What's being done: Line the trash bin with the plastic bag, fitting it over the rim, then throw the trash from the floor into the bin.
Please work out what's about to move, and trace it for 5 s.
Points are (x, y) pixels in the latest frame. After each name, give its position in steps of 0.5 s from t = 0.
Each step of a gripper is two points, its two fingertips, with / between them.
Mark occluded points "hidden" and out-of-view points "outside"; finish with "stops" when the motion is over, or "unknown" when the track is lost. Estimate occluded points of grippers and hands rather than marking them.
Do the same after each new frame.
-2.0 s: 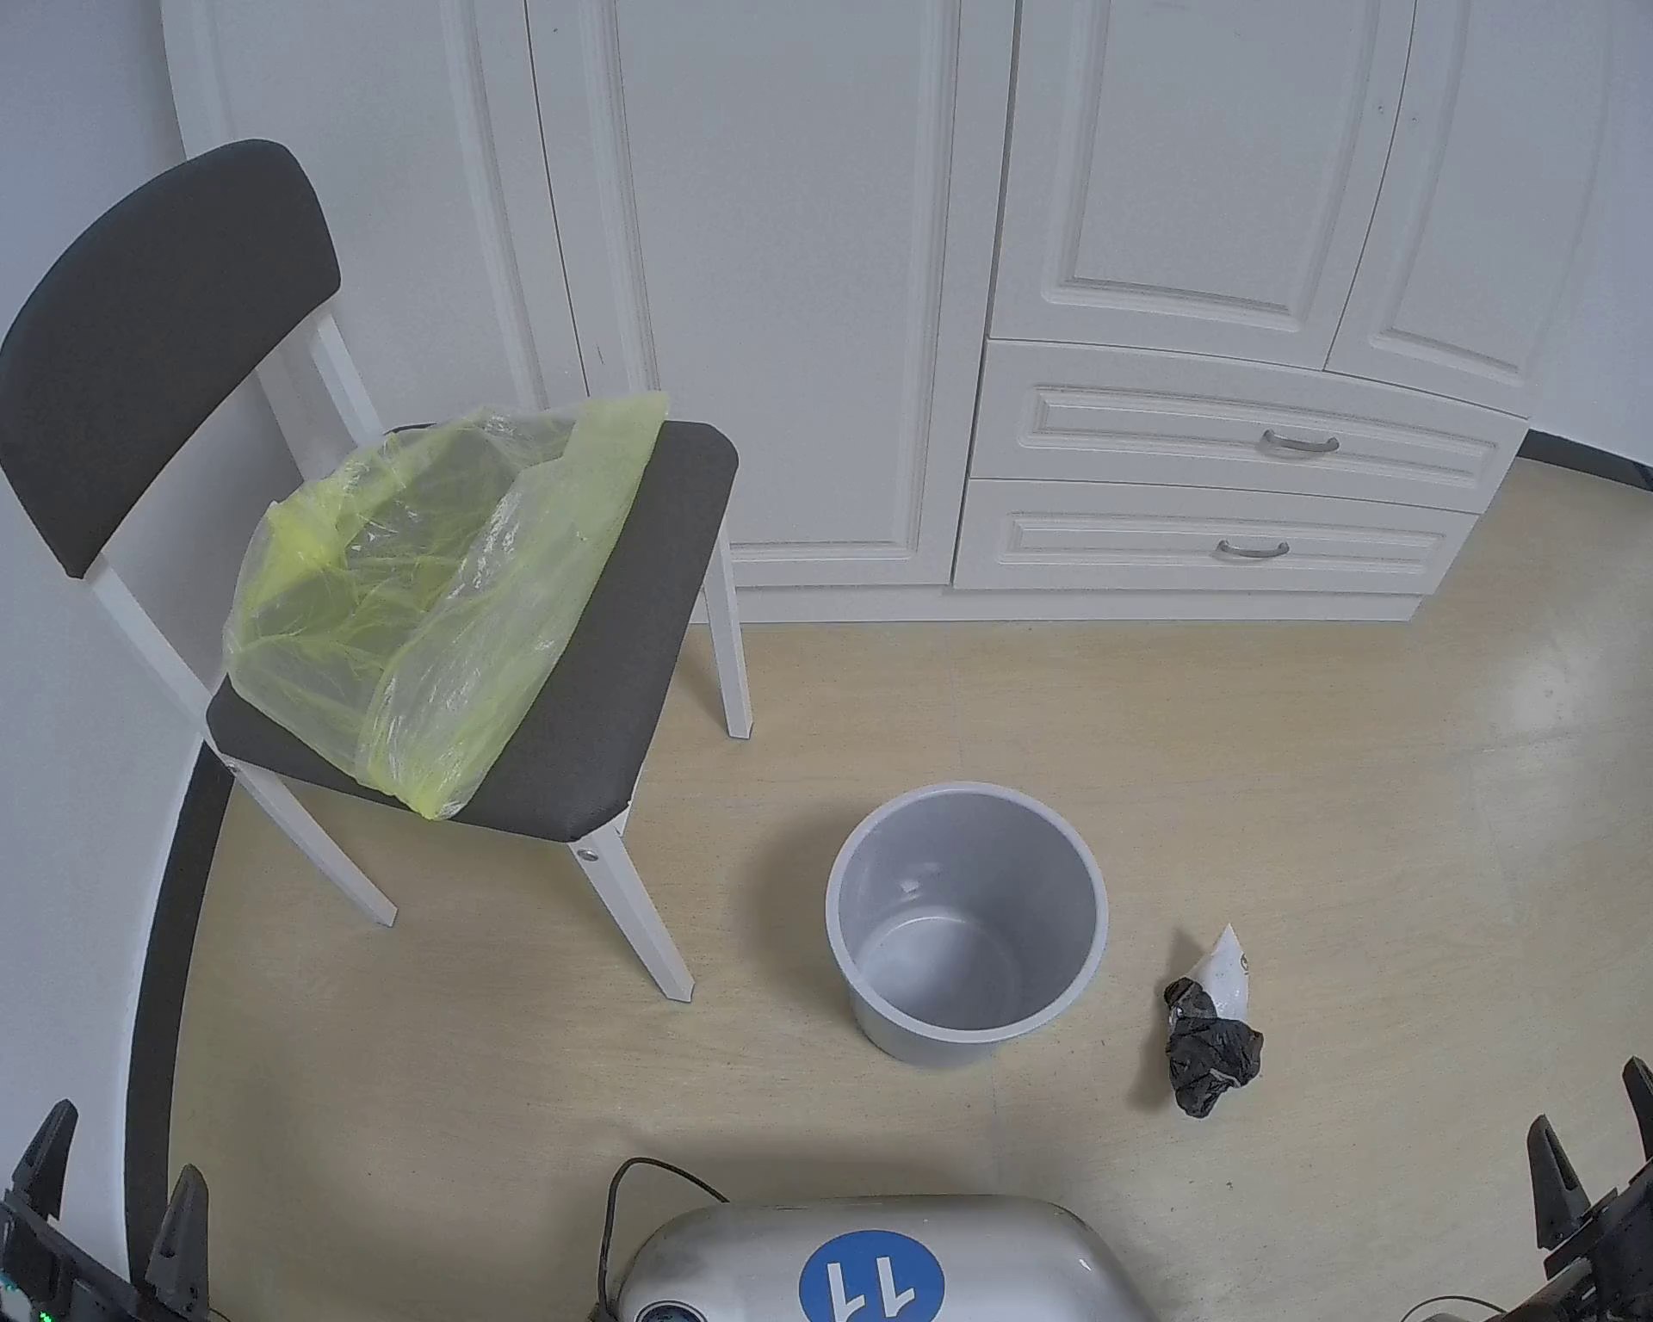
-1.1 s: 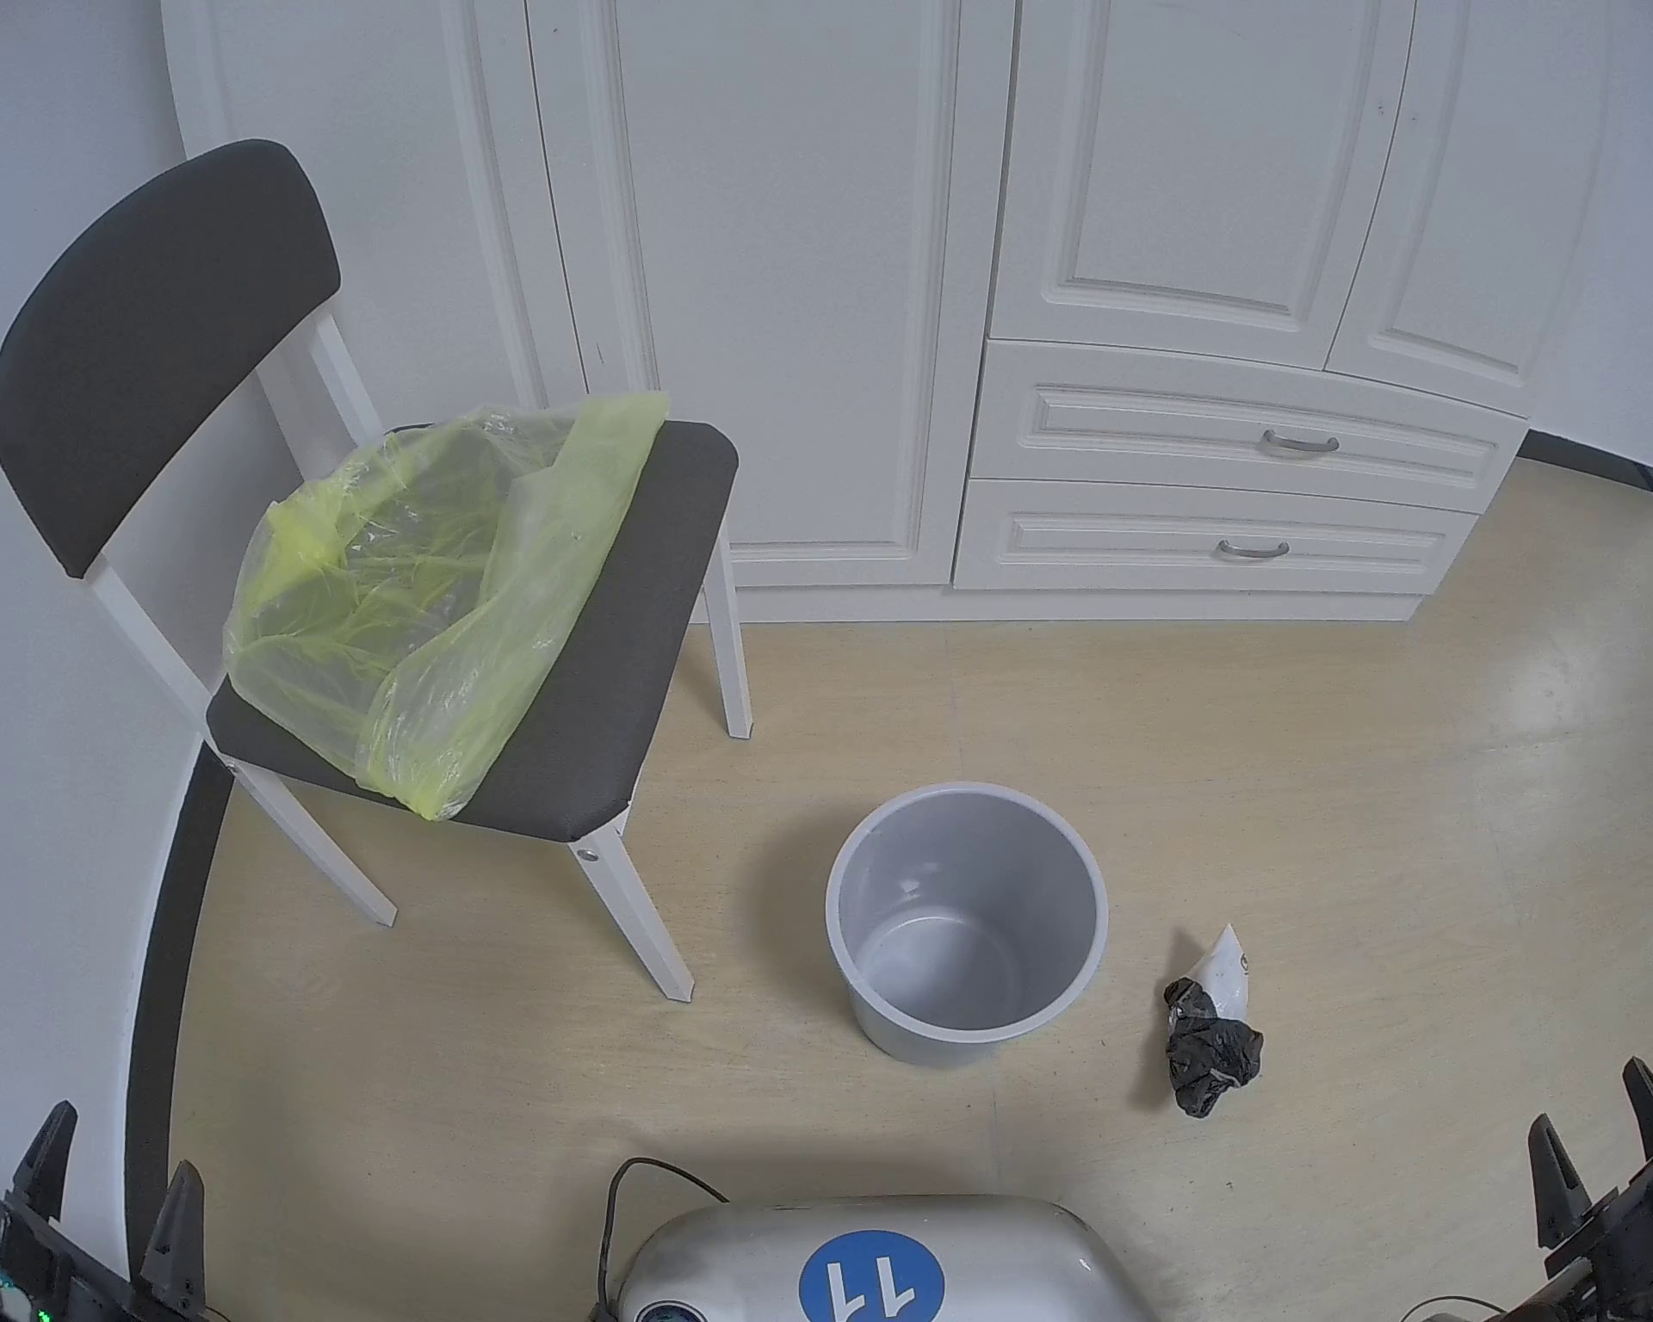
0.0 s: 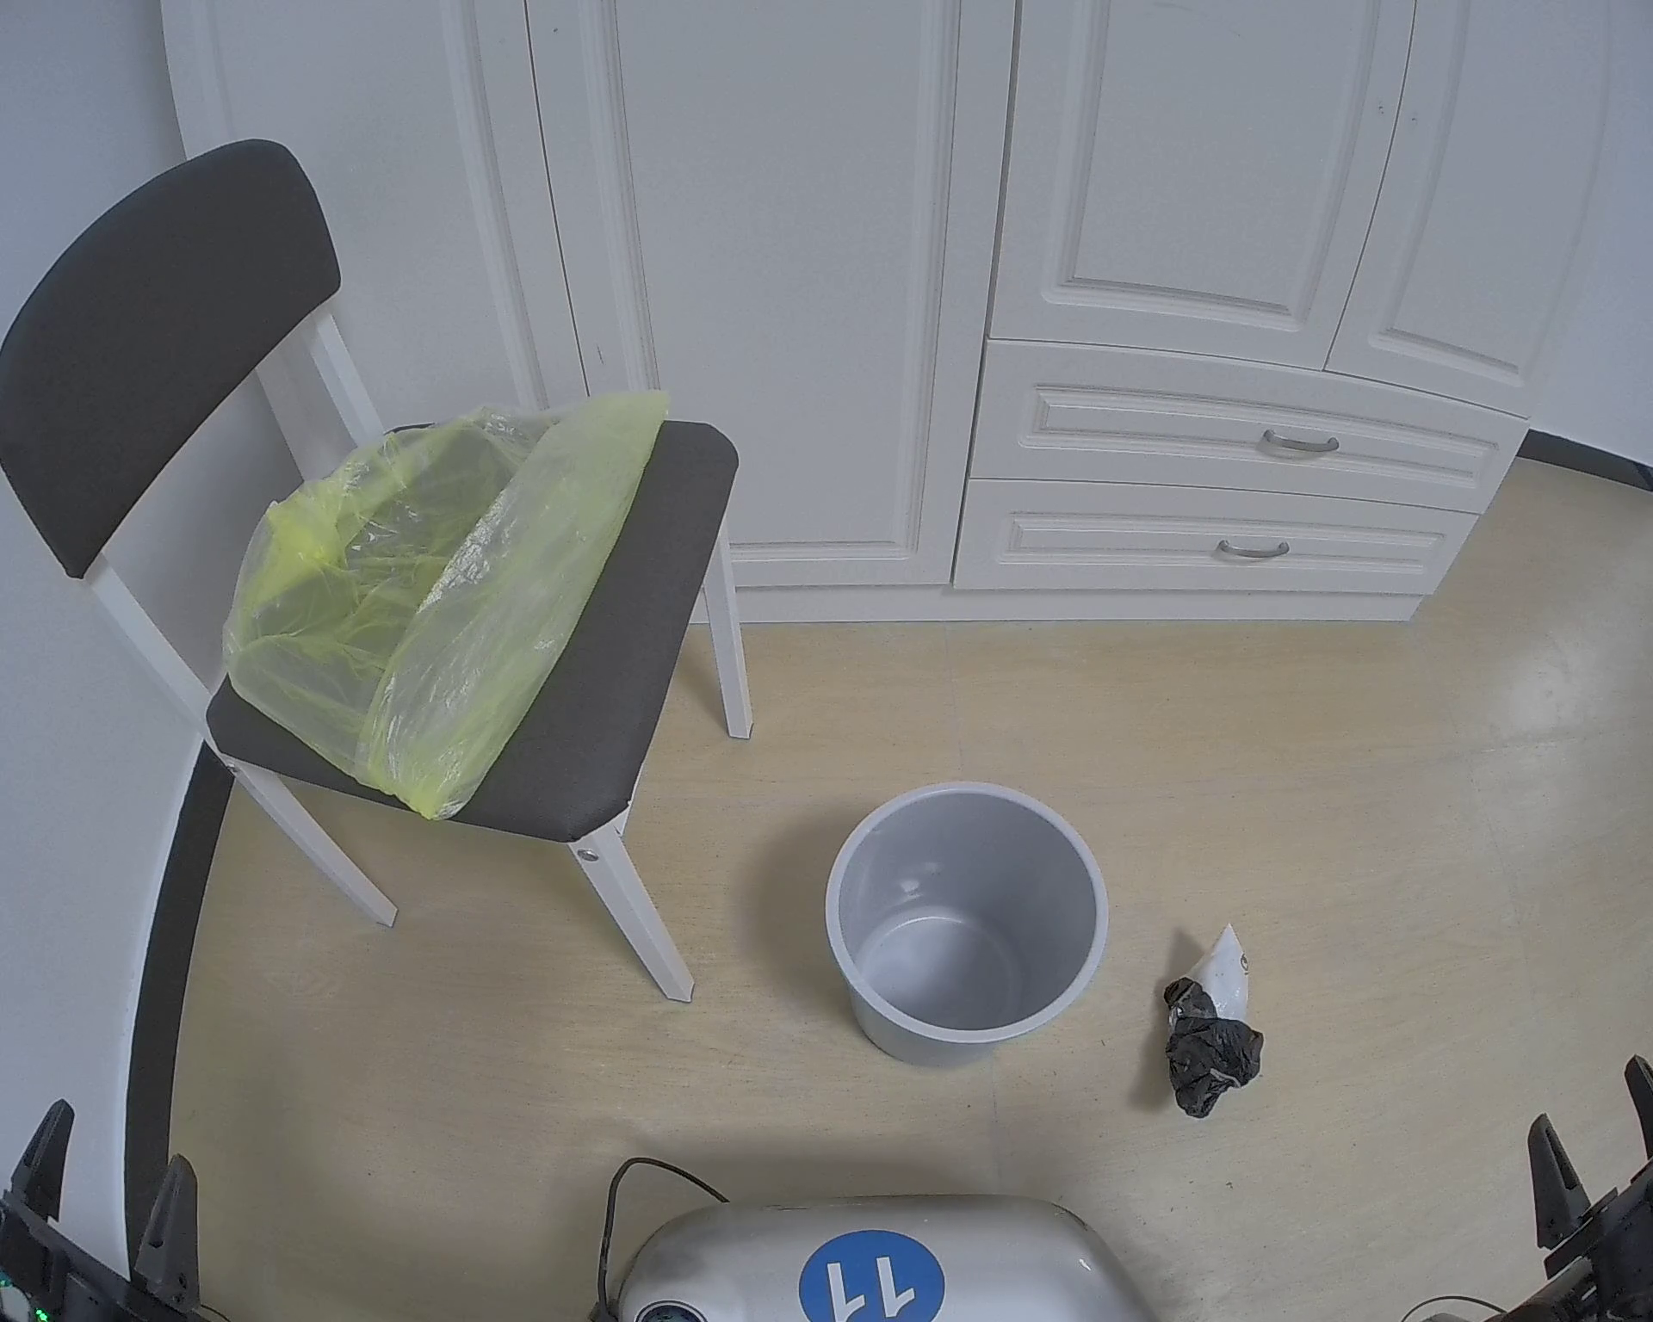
robot's left gripper: (71, 1112)/(183, 1164) (70, 1106)/(192, 1172) outside/(99, 1117) outside/(99, 987) outside/(80, 807) (90, 678)/(222, 702) (221, 647)/(366, 700) (246, 668)/(389, 727) (279, 727)/(419, 801) (243, 772)/(375, 839) (182, 788)/(311, 855)
robot's right gripper: (1540, 1123)/(1630, 1066) (1540, 1122)/(1630, 1064) (1619, 1055)/outside (1619, 1065)/outside outside (1623, 775)/outside (1600, 782)/outside (1528, 687)/(1621, 705) (1447, 738)/(1556, 743) (1444, 763)/(1553, 760) (1456, 756)/(1565, 753)

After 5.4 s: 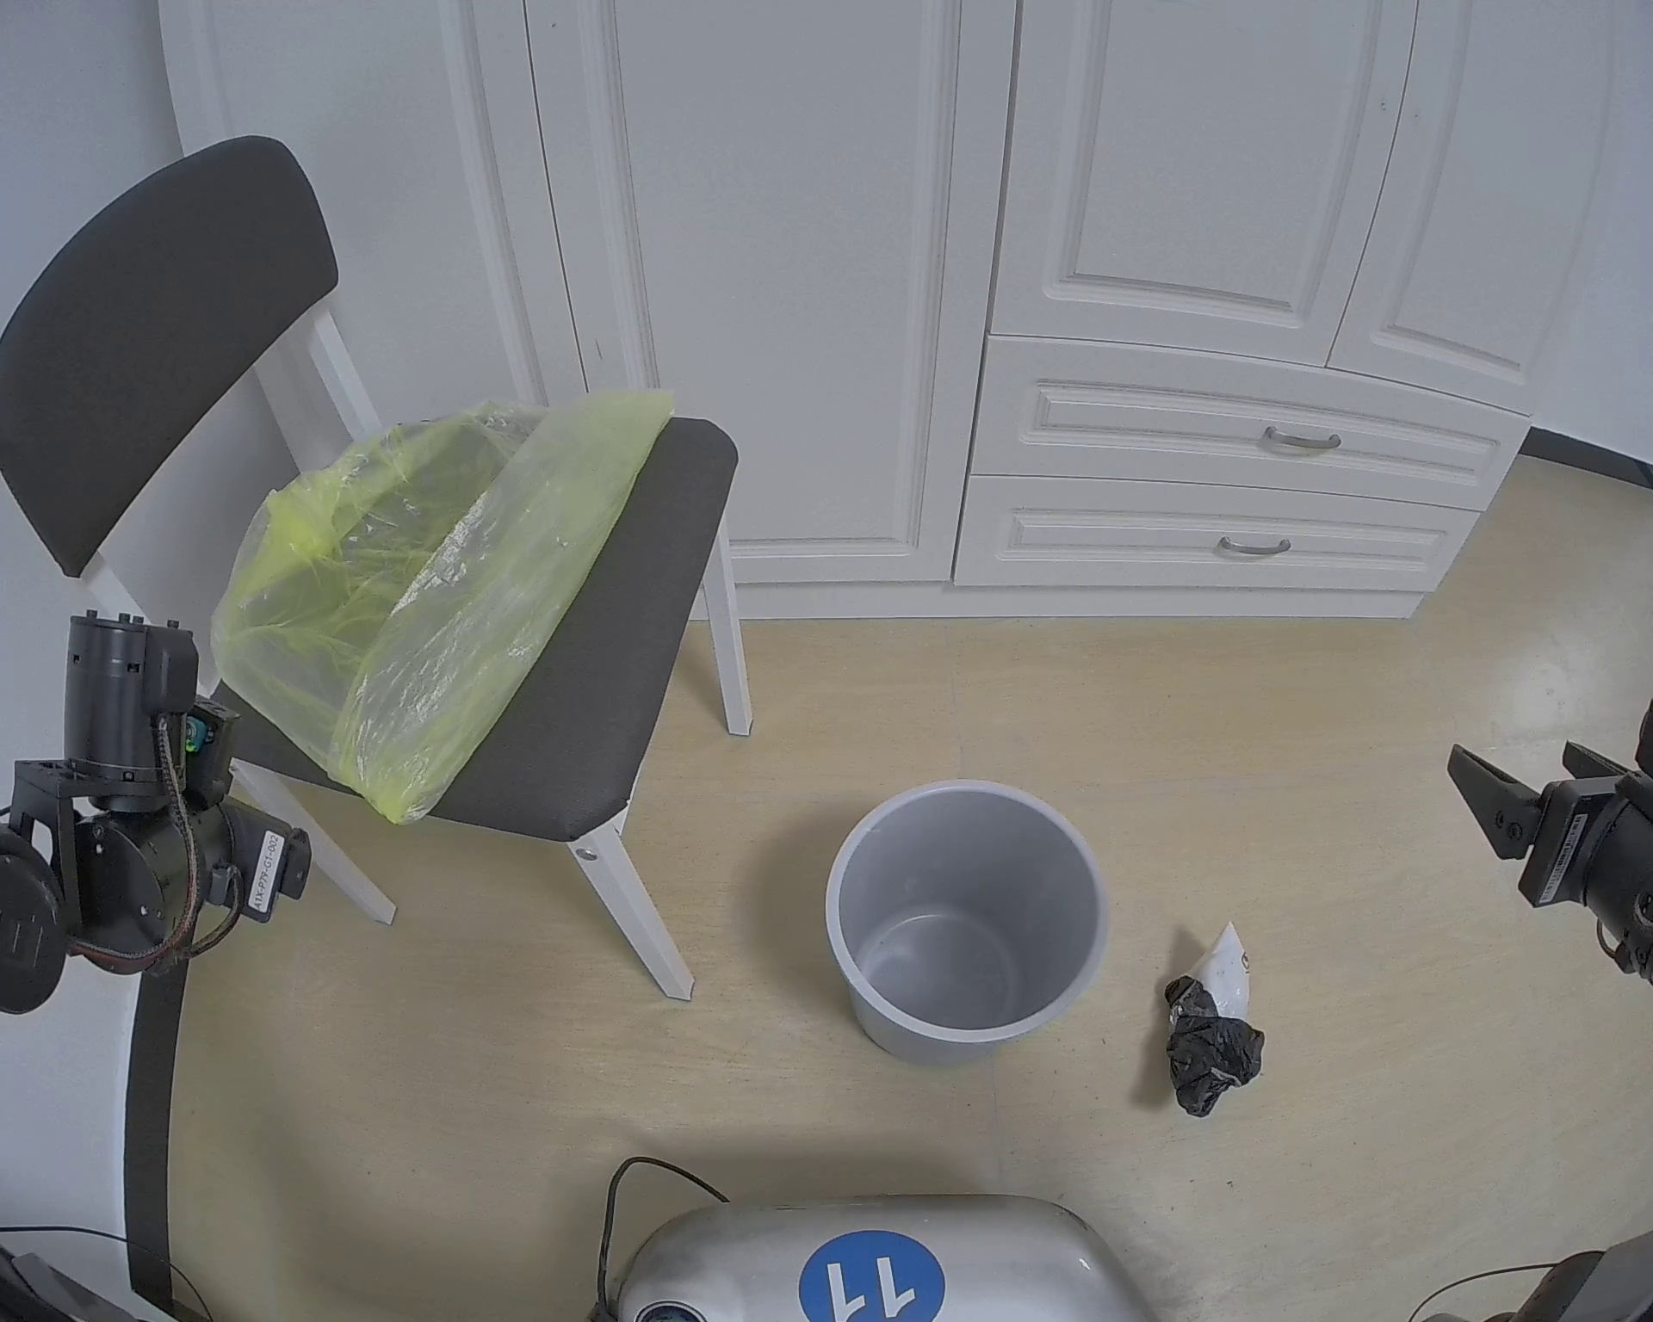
yellow plastic bag: (426, 589) (426, 589) (426, 589) (426, 589) (426, 589) (426, 589) (425, 579) (422, 564) stops
robot's left gripper: (166, 776)/(297, 840) (190, 694)/(329, 765) (239, 726)/(375, 804) (178, 777)/(303, 847) (153, 751)/(284, 827) (267, 705)/(402, 793) (377, 663)/(501, 752) (314, 594)/(432, 675) (286, 577)/(406, 654) (306, 618)/(420, 696) (344, 644)/(370, 662)

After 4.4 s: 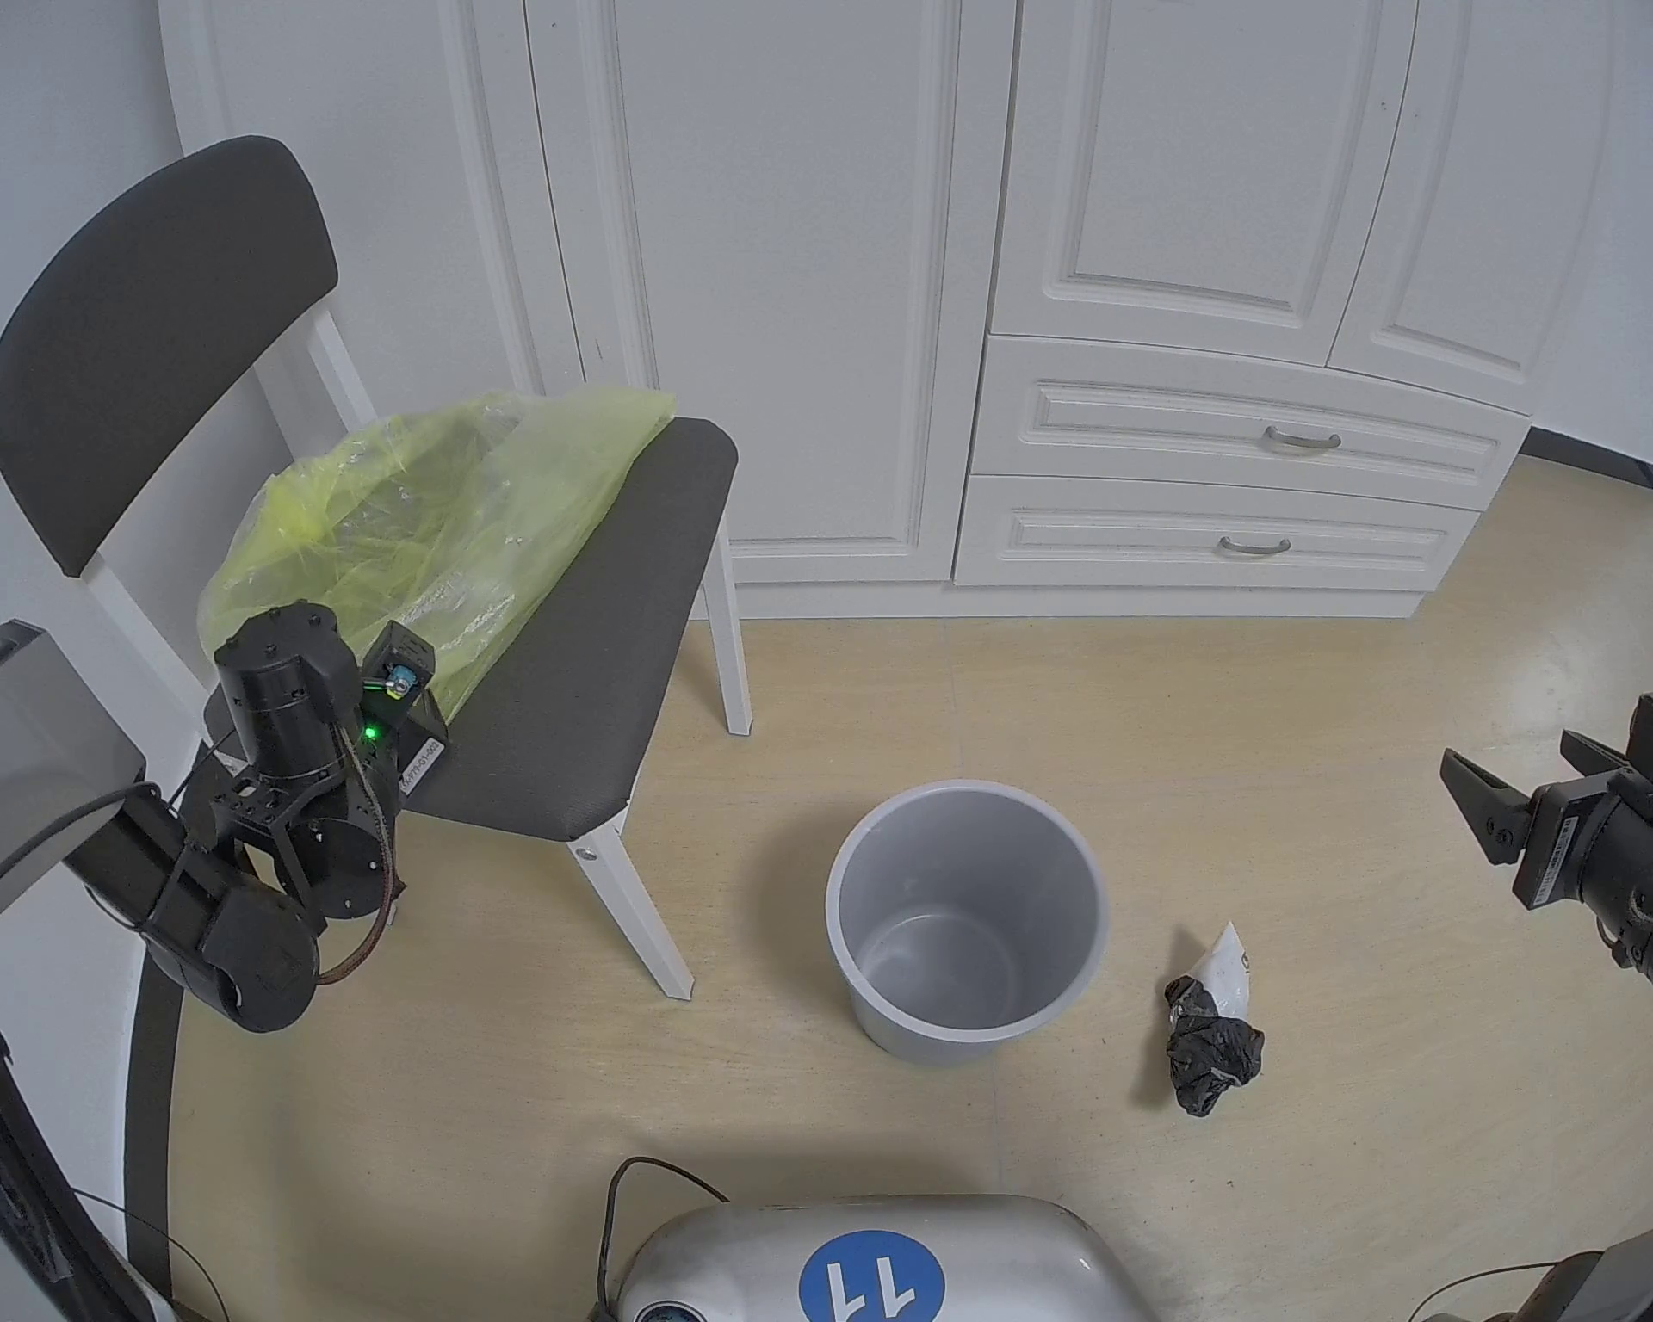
yellow plastic bag: (416, 550) (416, 553) (416, 564) (427, 583) (480, 617) (555, 641) (639, 652) (721, 673) (782, 681) (808, 655) (821, 620)
robot's left gripper: (304, 613)/(419, 692) (324, 634)/(394, 682) (346, 647)/(352, 651) (373, 694)/(381, 697) (417, 706)/(426, 709) (479, 657)/(488, 661) (530, 589)/(540, 593) (593, 532)/(605, 537) (645, 413)/(658, 417) (671, 322)/(683, 325) (670, 269)/(684, 272)
robot's right gripper: (1451, 759)/(1564, 741) (1455, 756)/(1567, 739) (1459, 755)/(1570, 738) (1446, 820)/(1558, 797) (1436, 851)/(1547, 827) (1429, 861)/(1540, 832) (1401, 887)/(1512, 839) (1363, 923)/(1474, 860) (1249, 980)/(1369, 914) (1086, 1032)/(1216, 968) (966, 995)/(1089, 988)

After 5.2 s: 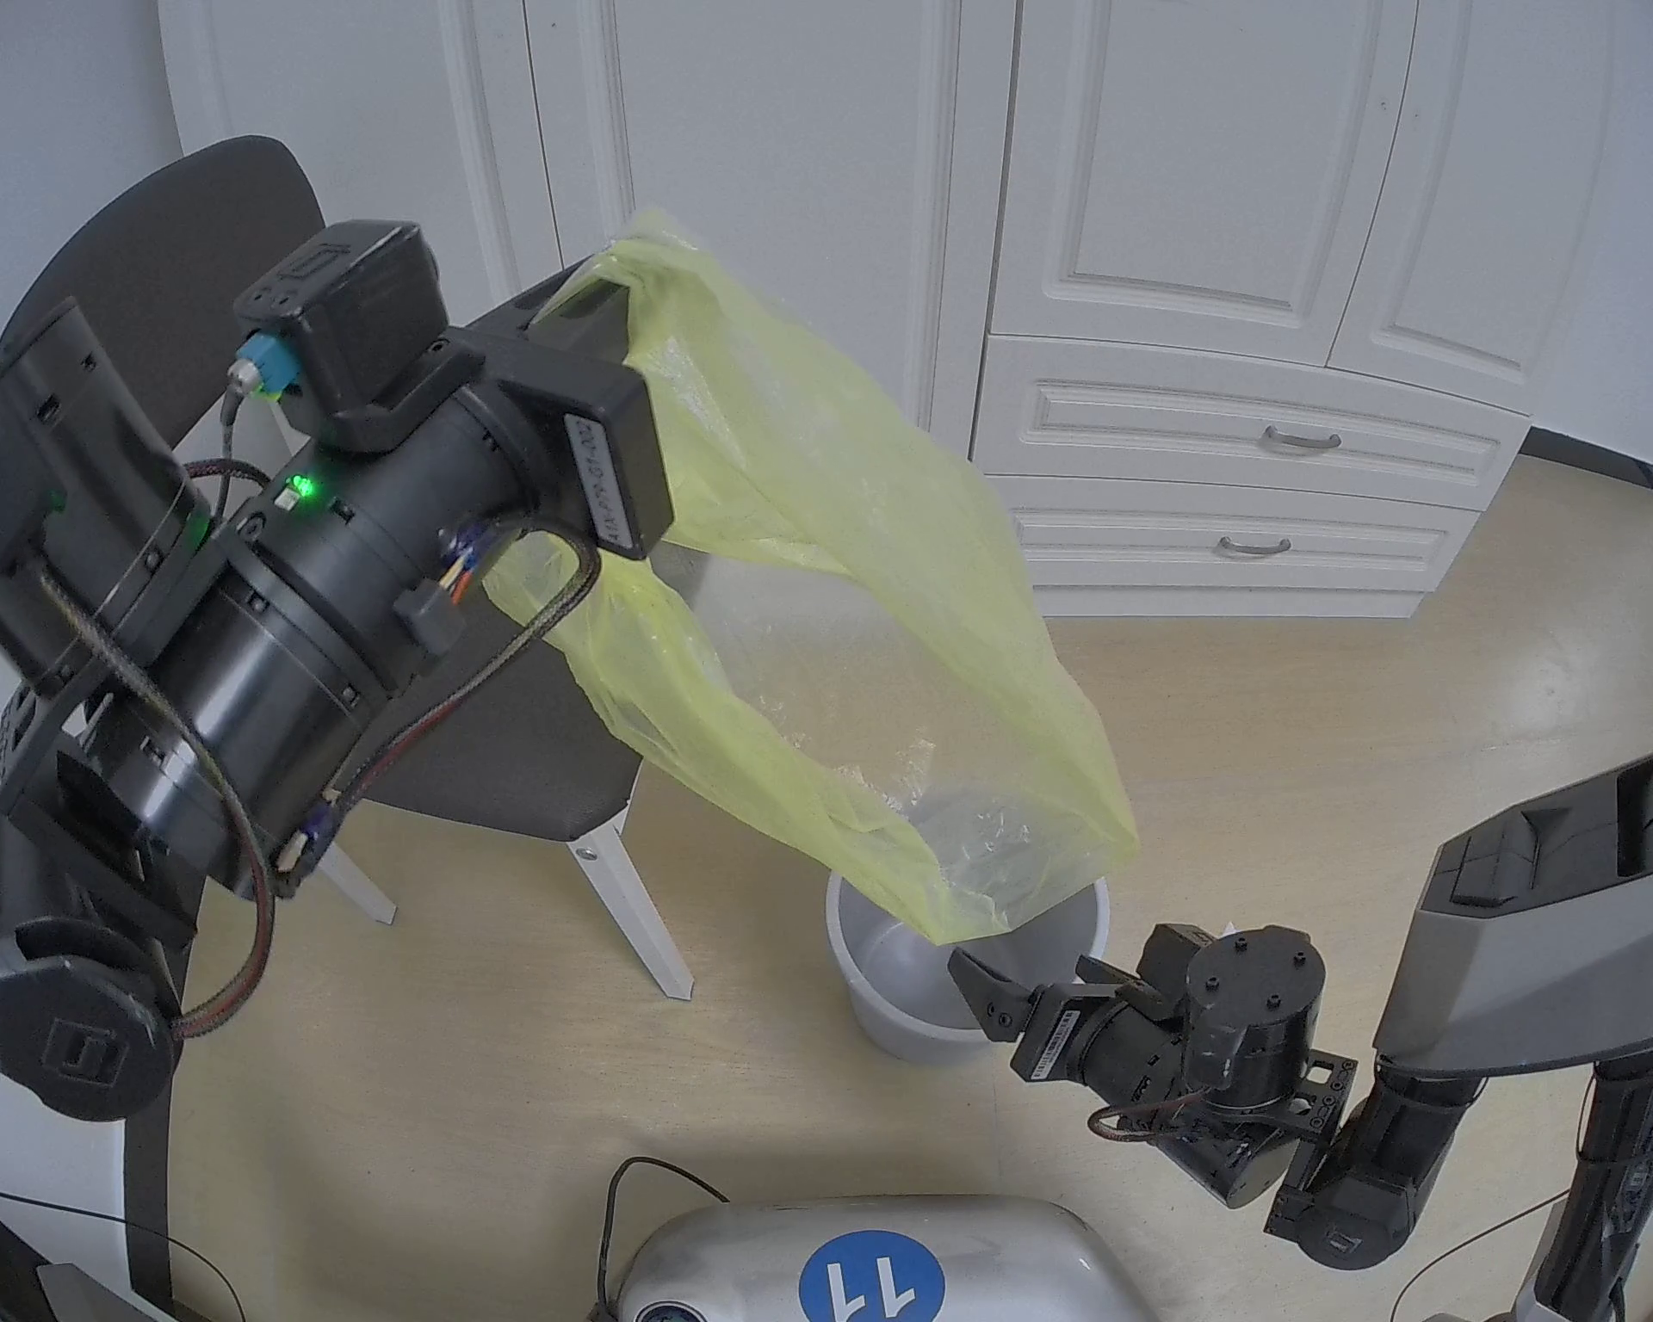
yellow plastic bag: (814, 612) (805, 606) (806, 602) (814, 603) (822, 604) (836, 655) (859, 733) (877, 790) (907, 853) (932, 899) (953, 934)
robot's left gripper: (646, 255)/(660, 257) (630, 244)/(644, 246) (651, 241)/(664, 243) (667, 216)/(682, 218) (673, 239)/(687, 242) (681, 329)/(695, 333) (610, 500)/(622, 504) (541, 609)/(551, 611) (579, 724)/(589, 725) (592, 769)/(601, 770) (616, 770)/(625, 771)
robot's right gripper: (960, 957)/(1080, 964) (1002, 907)/(1112, 919) (1005, 911)/(1110, 925) (978, 849)/(1078, 893) (988, 814)/(1085, 863) (1038, 852)/(1043, 854) (1100, 850)/(1105, 851) (1180, 898)/(1186, 898) (1222, 898)/(1228, 898) (1221, 892)/(1227, 892) (1247, 912)/(1253, 911)

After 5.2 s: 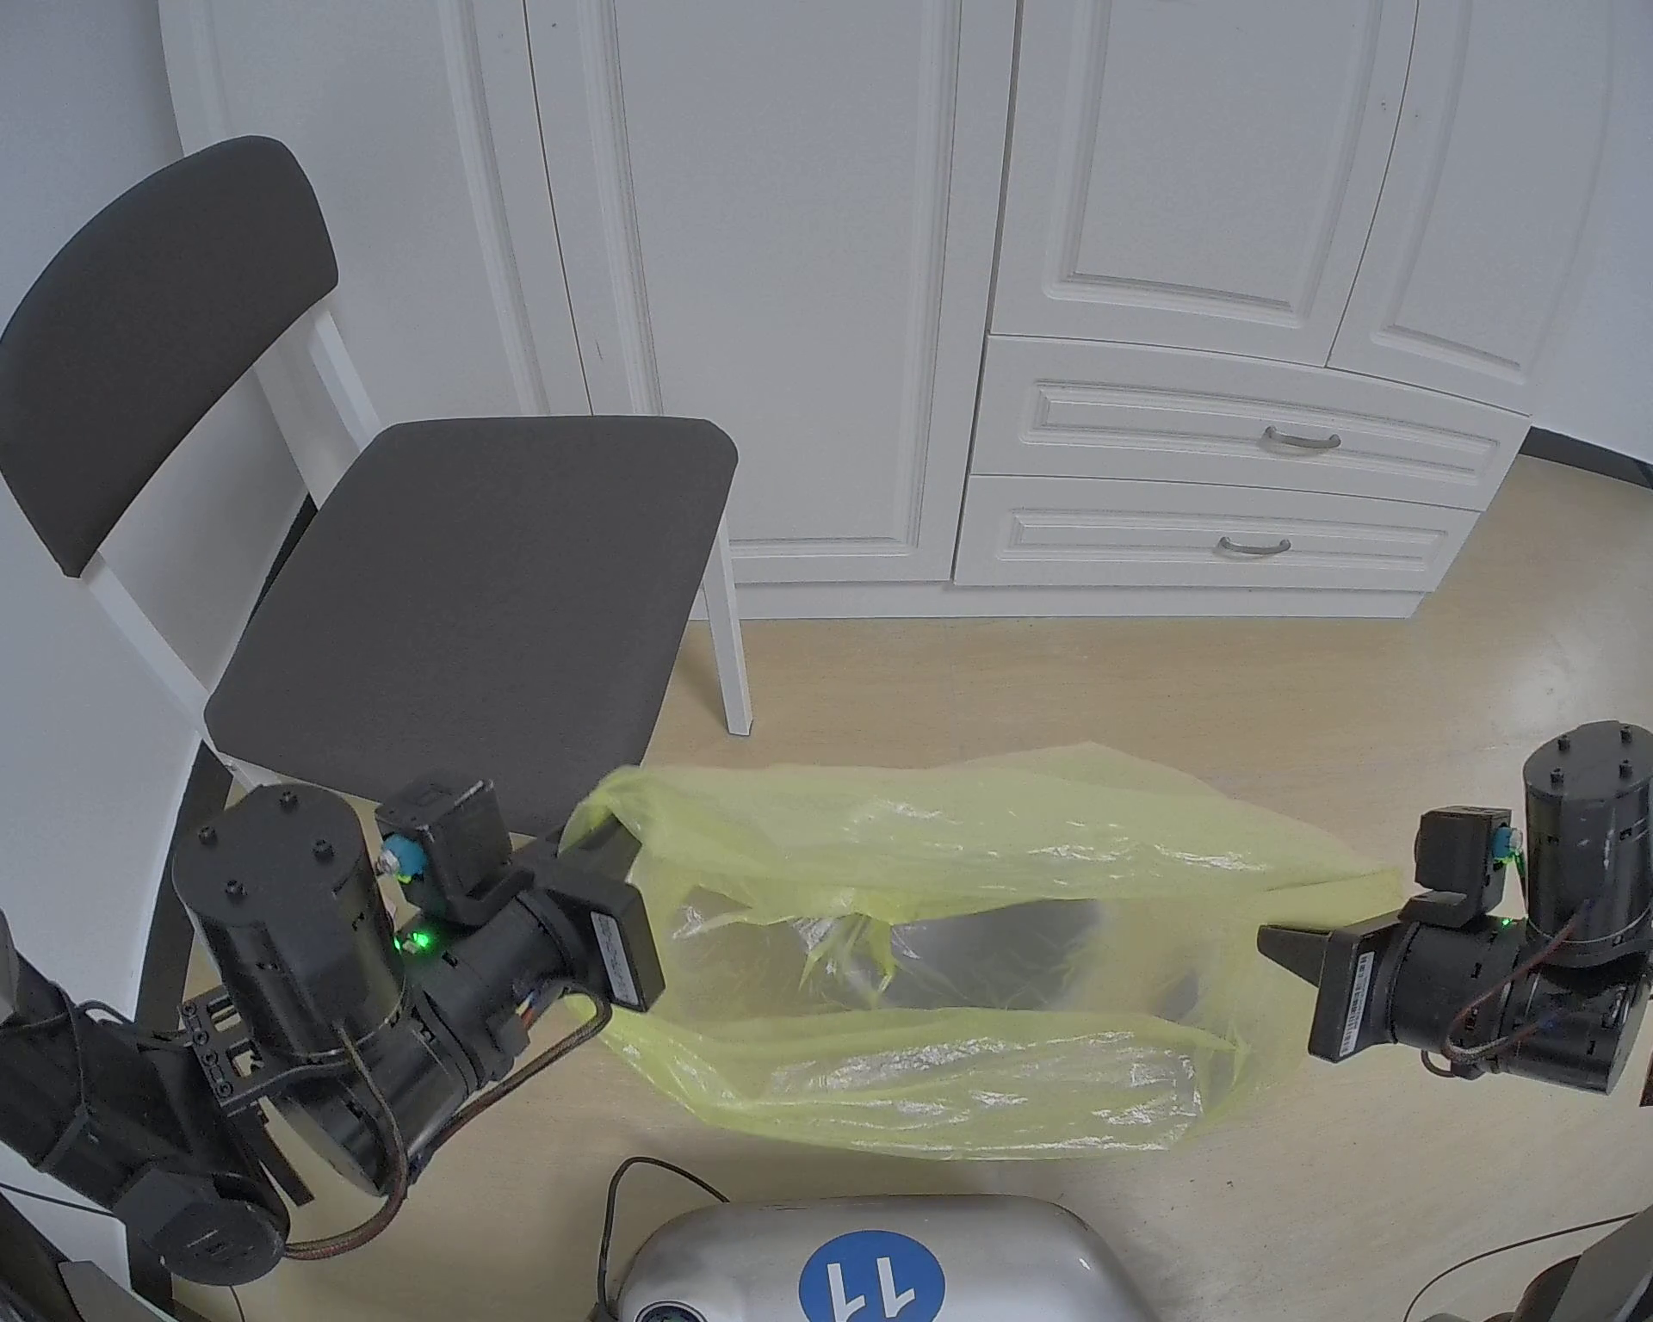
yellow plastic bag: (961, 948) (965, 991) (965, 974) (957, 981) (921, 1007) (961, 980) (1020, 948) (1018, 941) (958, 922) (954, 904) (971, 899)
robot's left gripper: (634, 807)/(644, 809) (636, 875)/(646, 877) (602, 837)/(611, 839) (629, 905)/(636, 910) (558, 900)/(564, 905) (590, 845)/(596, 851) (806, 837)/(814, 845) (887, 764)/(896, 769) (861, 735)/(869, 739) (885, 729)/(892, 731) (896, 740)/(904, 742)
robot's right gripper: (1265, 936)/(1272, 935) (1295, 962)/(1302, 959) (1332, 931)/(1339, 927) (1341, 933)/(1347, 930) (1352, 963)/(1358, 959) (1342, 950)/(1347, 946) (1298, 882)/(1303, 877) (1151, 872)/(1157, 868) (1043, 859)/(1049, 857) (1042, 893)/(1048, 891) (1070, 925)/(1075, 924)

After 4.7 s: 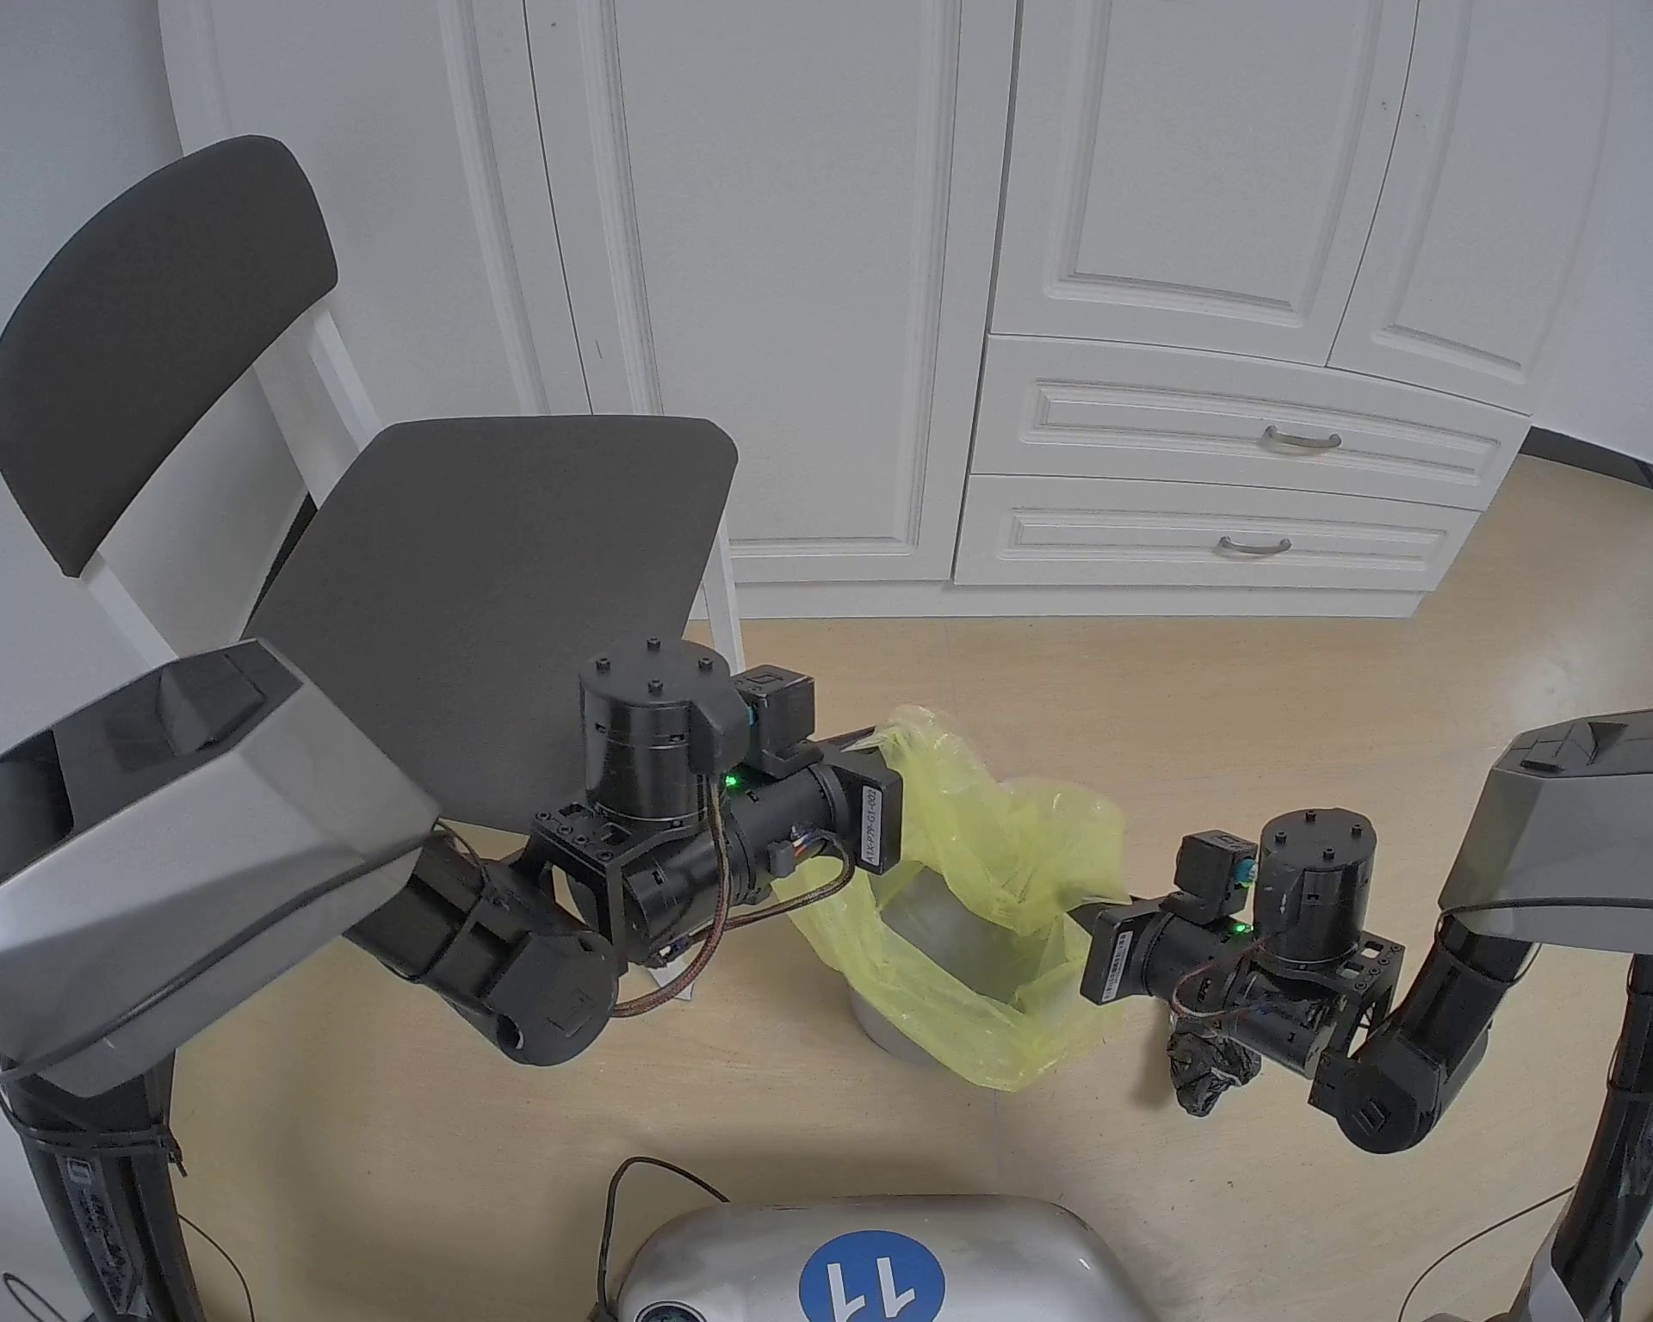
robot's left gripper: (897, 736)/(904, 738) (905, 734)/(912, 736) (951, 664)/(958, 665) (914, 725)/(921, 726) (822, 699)/(829, 700) (890, 702)/(897, 704) (893, 723)/(900, 724) (868, 715)/(875, 715) (876, 696)/(883, 697) (862, 732)/(868, 733) (825, 753)/(832, 754)
robot's right gripper: (1063, 894)/(1069, 893) (1080, 925)/(1086, 924) (1092, 925)/(1098, 923) (1044, 967)/(1050, 965) (989, 1011)/(995, 1010) (1041, 971)/(1047, 971) (1046, 912)/(1051, 913) (1075, 875)/(1080, 876) (1107, 872)/(1112, 873) (1071, 897)/(1076, 897) (1008, 946)/(1014, 947)

